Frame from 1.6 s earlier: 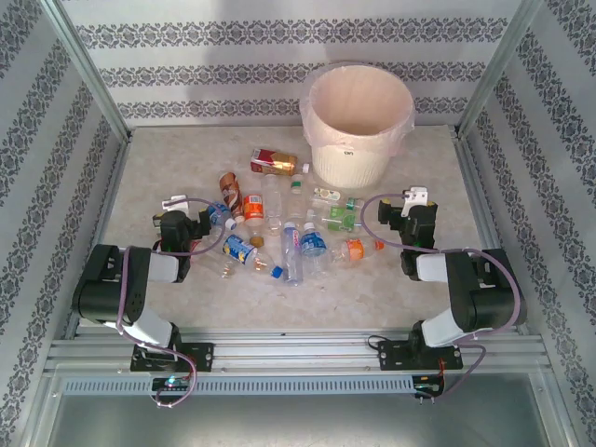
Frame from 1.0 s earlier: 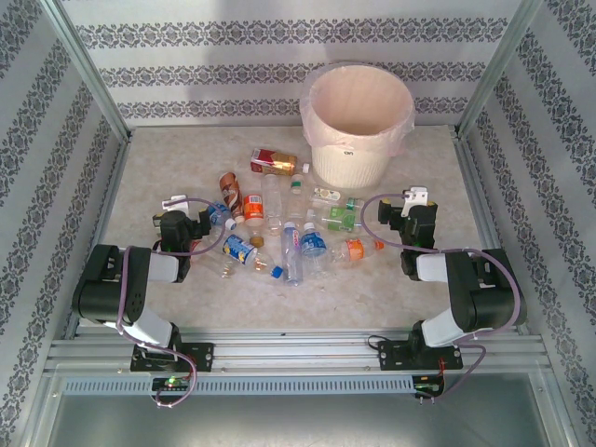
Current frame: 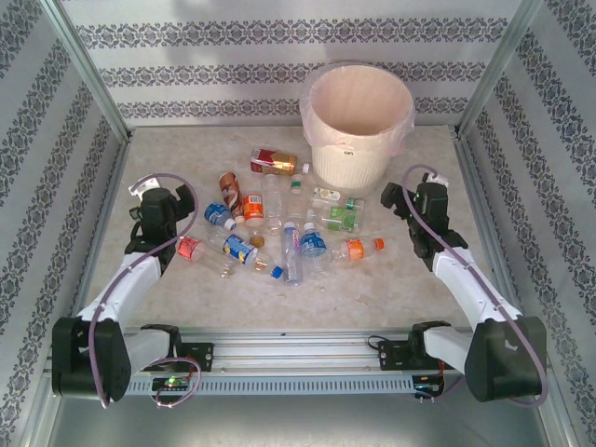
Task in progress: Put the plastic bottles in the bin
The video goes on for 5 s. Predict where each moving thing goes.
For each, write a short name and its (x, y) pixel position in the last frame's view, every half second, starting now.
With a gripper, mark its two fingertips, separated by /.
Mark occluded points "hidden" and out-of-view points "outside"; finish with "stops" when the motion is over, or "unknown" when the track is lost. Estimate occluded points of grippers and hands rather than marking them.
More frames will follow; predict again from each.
clear bottle with orange label and cap: (355, 250) (355, 250) (355, 250) (357, 250) (365, 254) (394, 198) (377, 109) (360, 79) (343, 89) (326, 99) hidden
robot's left gripper: (148, 204)/(180, 190) (151, 237)/(175, 212) (153, 245)/(174, 219) (155, 249)/(176, 222) (158, 249)/(180, 223) (159, 244)/(181, 217) (161, 240)/(181, 214) (159, 243)/(179, 215) (163, 247)/(184, 220) (167, 250)/(187, 223) (170, 250)/(190, 223)
robot's right gripper: (393, 188)/(422, 202) (366, 220)/(383, 247) (347, 234)/(359, 262) (350, 242)/(358, 265) (360, 244)/(367, 260) (382, 197)/(393, 208) (376, 86)/(391, 91) (341, 87)/(354, 90) (320, 97)/(335, 103) (318, 92)/(338, 103) (344, 88)/(373, 97)

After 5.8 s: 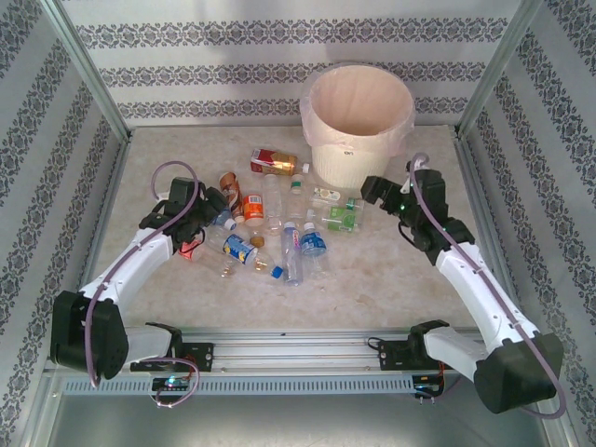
blue-label bottle with white cap: (315, 250) (315, 250) (316, 249) (317, 247) (319, 232) (321, 196) (324, 160) (338, 115) (361, 71) (353, 86) (349, 104)
robot's left gripper: (196, 225)/(219, 201) (197, 224)/(220, 201) (198, 225)/(221, 201) (198, 226)/(221, 203) (198, 228)/(221, 205) (200, 221)/(223, 199) (212, 200)/(234, 181) (216, 188)/(237, 171) (203, 195)/(225, 177) (199, 197)/(222, 179) (201, 201)/(225, 183)
robot's right gripper: (368, 183)/(397, 195) (327, 223)/(357, 226) (309, 252)/(335, 249) (310, 255)/(335, 251) (315, 256)/(333, 251) (314, 237)/(331, 232) (308, 197)/(325, 193) (321, 116)/(340, 111) (347, 83)/(366, 83) (344, 99)/(362, 99) (345, 117)/(363, 117)

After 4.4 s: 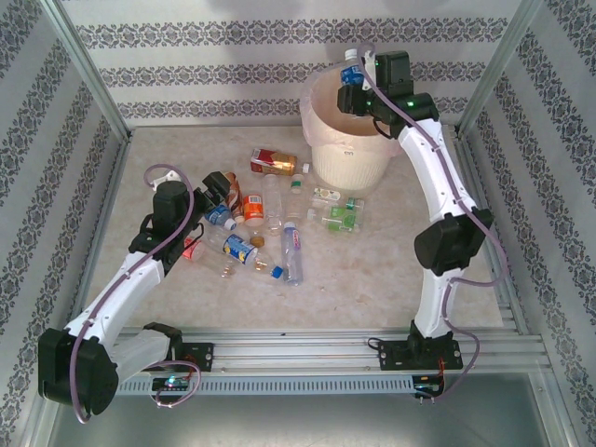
blue-label bottle with white cap: (354, 83) (350, 101) hidden hidden hidden hidden hidden hidden hidden hidden hidden
flat clear bottle with white label: (273, 201) (273, 201) (273, 201) (273, 201) (273, 201) (273, 201) (273, 201) (273, 201) (273, 201) (279, 180) (299, 165)
robot's left gripper: (200, 196)/(223, 178) (200, 200)/(224, 182) (203, 201)/(227, 183) (202, 203)/(226, 185) (213, 201)/(237, 182) (244, 191)/(273, 180) (254, 189)/(285, 186) (259, 187)/(283, 185) (262, 188)/(278, 186) (264, 173)/(279, 171) (288, 149)/(300, 148)
robot's right gripper: (344, 97)/(362, 98) (346, 114)/(363, 114) (339, 118)/(364, 117) (344, 103)/(375, 104) (345, 121)/(382, 121) (348, 153)/(383, 153) (362, 154)/(398, 155) (367, 159)/(404, 160) (365, 162)/(401, 162) (360, 163)/(396, 161) (342, 166)/(370, 163)

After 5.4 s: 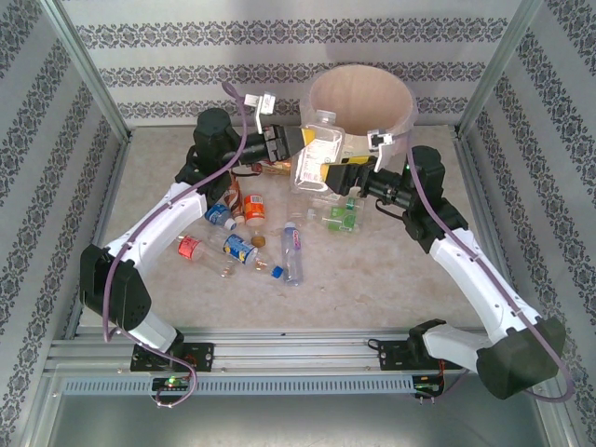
flat clear bottle with white label: (318, 155) (319, 150) (329, 142) (352, 118) (371, 95) (380, 97) hidden hidden hidden hidden (371, 133)
robot's left gripper: (308, 133)/(313, 134) (313, 130)/(316, 130) (309, 129)/(316, 124) (268, 137)/(290, 126) (240, 166)/(268, 153) (228, 170)/(259, 157) (224, 177)/(255, 163) (223, 178)/(254, 165) (223, 180)/(254, 167) (225, 184)/(255, 170) (224, 187)/(254, 171)
robot's right gripper: (323, 167)/(342, 162) (316, 158)/(323, 157) (323, 150)/(329, 151) (352, 123)/(362, 126) (370, 93)/(385, 97) (376, 100)/(392, 106) (379, 101)/(404, 109) (384, 99)/(413, 109) (359, 116)/(392, 120) (324, 184)/(353, 175) (322, 211)/(351, 204)

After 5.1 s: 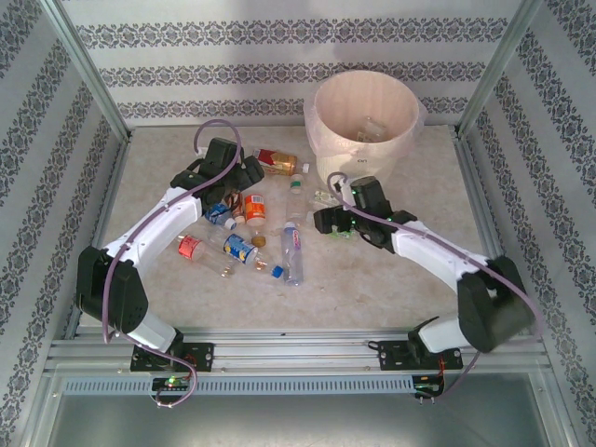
green-label bottle with white cap: (335, 223) (335, 223) (335, 223) (335, 233) (335, 236) (333, 212) (332, 189) (345, 128) (368, 89) hidden hidden
robot's left gripper: (224, 187)/(254, 171) (222, 187)/(251, 171) (221, 188)/(251, 172) (219, 191)/(248, 174) (218, 191)/(247, 175) (217, 192)/(246, 176) (218, 192)/(246, 175) (214, 194)/(243, 176) (207, 196)/(236, 178) (201, 198)/(230, 179) (201, 198)/(230, 179)
robot's right gripper: (319, 217)/(347, 209) (308, 234)/(336, 223) (315, 226)/(342, 213) (320, 242)/(344, 224) (325, 246)/(344, 234) (328, 239)/(342, 230) (326, 205)/(340, 198) (334, 132)/(349, 125) (361, 83)/(379, 82) (382, 96)/(400, 96) (388, 107)/(414, 105)

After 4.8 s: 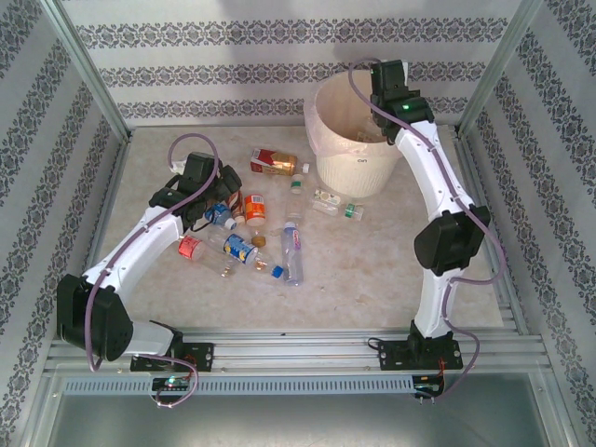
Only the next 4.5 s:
blue-label bottle with white cap: (213, 211) (213, 211) (213, 211) (213, 211) (213, 211) (213, 211) (213, 211) (212, 209) (219, 189) (255, 163)
robot's left gripper: (201, 198)/(230, 179) (200, 198)/(229, 179) (201, 200)/(229, 182) (204, 201)/(232, 183) (201, 203)/(229, 185) (183, 211)/(207, 191) (189, 214)/(209, 194) (197, 206)/(208, 193) (192, 178)/(203, 165) (248, 144)/(259, 137)
robot's right gripper: (388, 103)/(410, 102) (386, 105)/(415, 103) (376, 103)/(410, 101) (362, 106)/(402, 106) (349, 130)/(386, 128) (349, 144)/(384, 140) (353, 145)/(389, 140) (355, 150)/(392, 144) (350, 160)/(384, 157) (322, 169)/(349, 165)

